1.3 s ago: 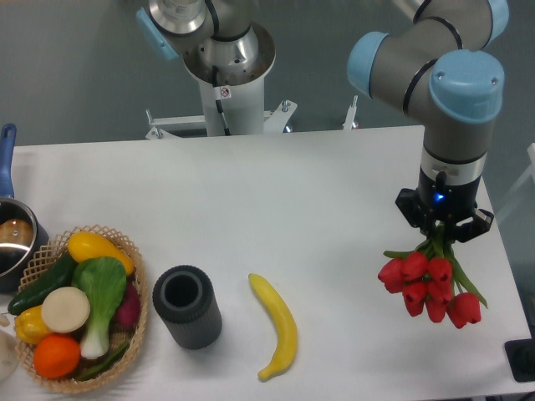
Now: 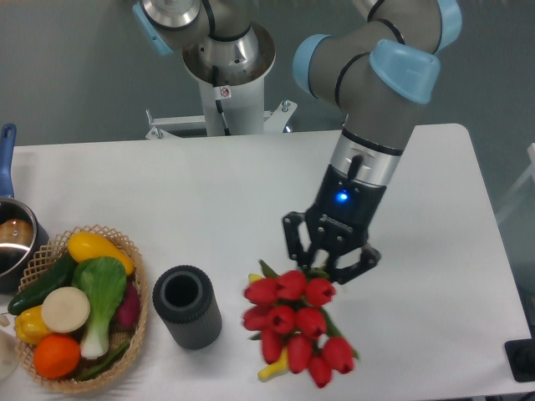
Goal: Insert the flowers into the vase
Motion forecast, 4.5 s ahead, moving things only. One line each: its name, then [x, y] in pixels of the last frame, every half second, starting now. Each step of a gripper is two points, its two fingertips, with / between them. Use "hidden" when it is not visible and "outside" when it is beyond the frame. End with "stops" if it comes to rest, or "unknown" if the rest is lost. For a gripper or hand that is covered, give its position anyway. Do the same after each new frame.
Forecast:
bouquet of red tulips: [301, 317] [217, 290] [178, 259] [168, 256] [168, 262] [167, 272] [157, 289] [158, 291] stops
gripper: [312, 294]/[312, 294] [234, 284]/[234, 284] [180, 258]/[179, 256] [174, 262]/[171, 258] [176, 268]/[173, 263] [177, 277]/[172, 270] [183, 303]/[162, 268] [221, 306]/[188, 261] [328, 276]/[282, 240] [432, 264]/[377, 244]

